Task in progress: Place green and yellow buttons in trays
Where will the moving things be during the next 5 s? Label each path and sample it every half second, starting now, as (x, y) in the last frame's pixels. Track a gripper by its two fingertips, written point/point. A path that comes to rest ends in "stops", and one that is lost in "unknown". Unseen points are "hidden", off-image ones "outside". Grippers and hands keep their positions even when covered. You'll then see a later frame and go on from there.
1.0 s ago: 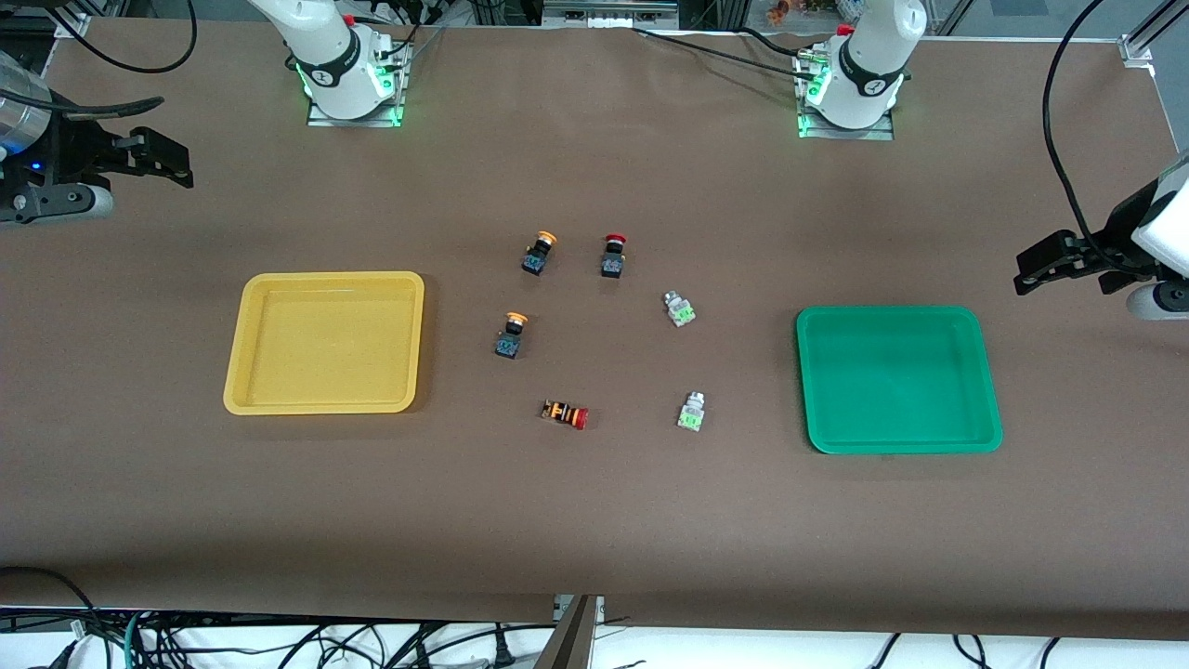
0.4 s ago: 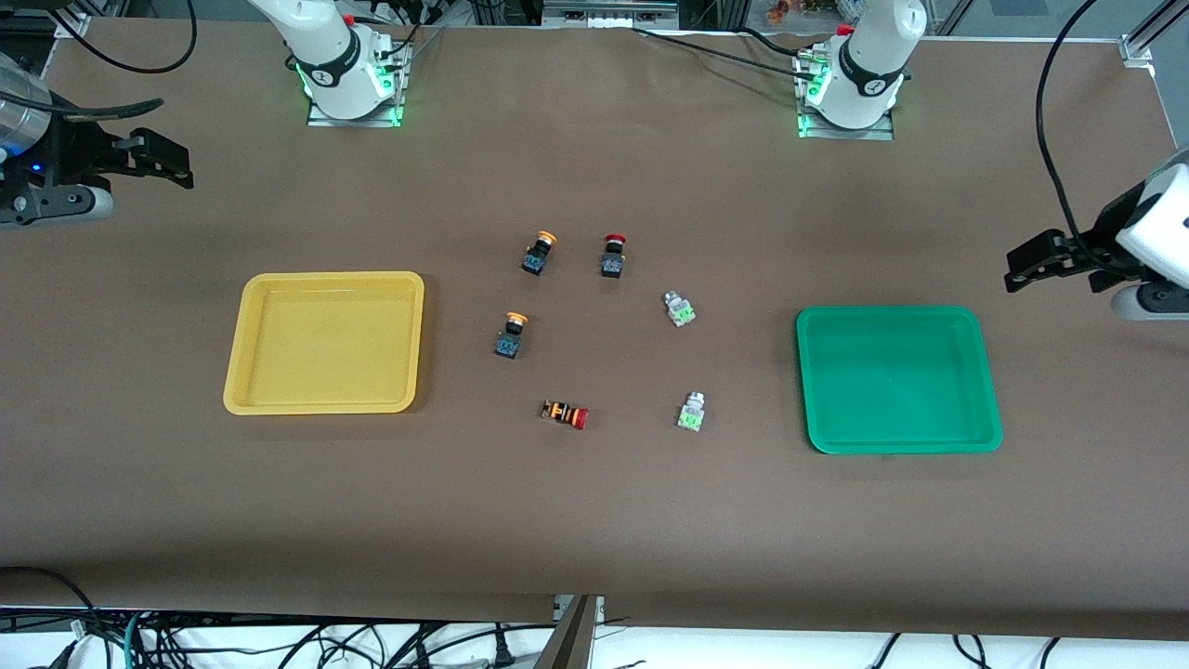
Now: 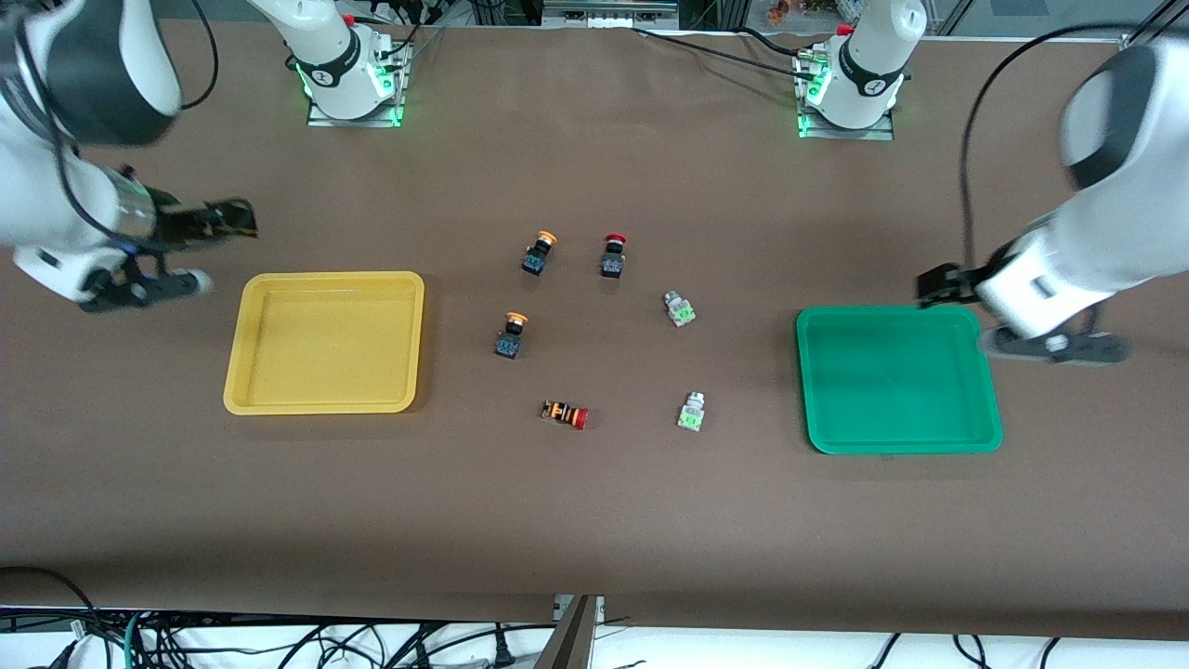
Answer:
yellow-capped button: (511, 334) (511, 334) (511, 334) (511, 334) (494, 334) hidden hidden hidden hidden (295, 322) (295, 322)
green and white button: (691, 413) (691, 413) hidden hidden hidden hidden (865, 370) (848, 374) hidden (843, 375) (843, 375)
robot's left gripper: (920, 303)/(991, 309) (751, 383)/(807, 397) (659, 398)/(708, 415) (670, 412)/(714, 428) (685, 414)/(706, 421) (813, 382)/(838, 388) (837, 385)/(859, 388) (825, 381)/(872, 389) (722, 334)/(773, 324) (660, 330)/(703, 313) (655, 318)/(687, 305)
robot's right gripper: (190, 246)/(254, 234) (349, 306)/(404, 309) (454, 324)/(502, 337) (482, 337)/(526, 351) (496, 346)/(516, 352) (376, 349)/(398, 350) (298, 333)/(319, 332) (289, 329)/(334, 323) (412, 295)/(462, 299) (496, 269)/(540, 284) (518, 261)/(552, 274)

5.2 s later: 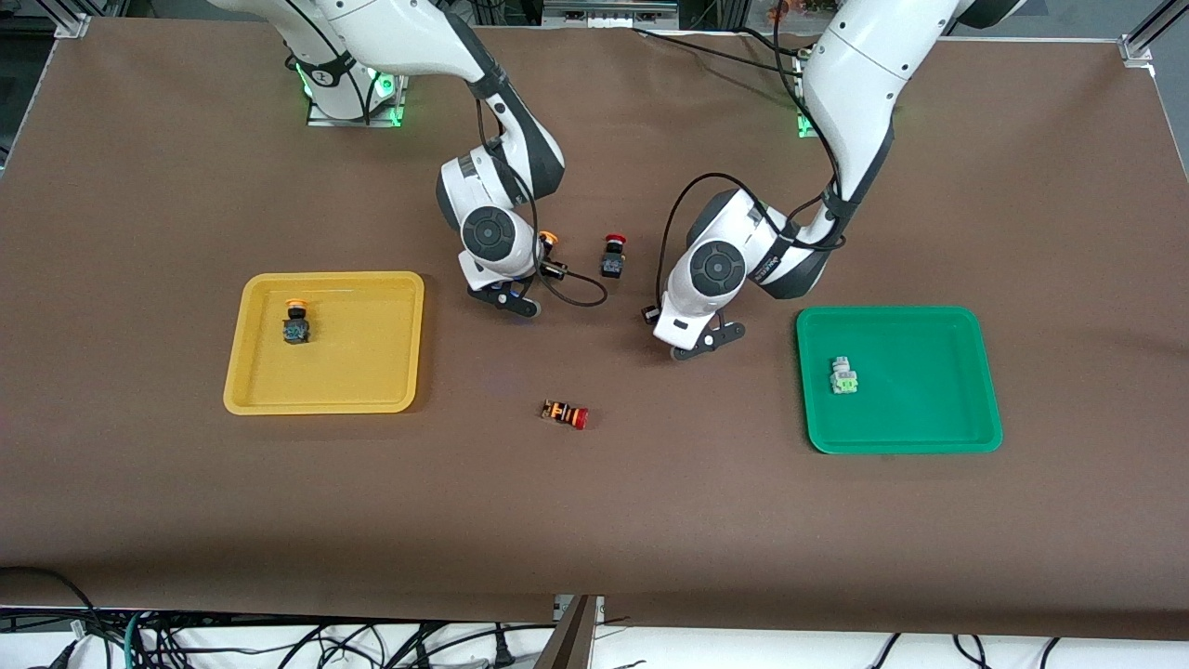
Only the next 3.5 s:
yellow-capped button: (539, 253) (485, 280) (385, 310) (363, 315) (353, 318) stops
green and white button: hidden (743, 312) (892, 353) (897, 375) (895, 388) stops
robot's left gripper: (659, 316)/(682, 307) (721, 317)/(743, 311) (871, 358)/(896, 358) (883, 381)/(911, 383) (914, 378)/(980, 383) (987, 287)/(1069, 296) (1004, 263)/(1085, 270) (993, 249)/(1073, 257)
robot's right gripper: (527, 263)/(550, 271) (478, 293)/(497, 299) (377, 324)/(398, 325) (335, 332)/(359, 331) (343, 341)/(389, 335) (290, 322)/(343, 317) (176, 243)/(247, 239) (107, 177)/(185, 180)

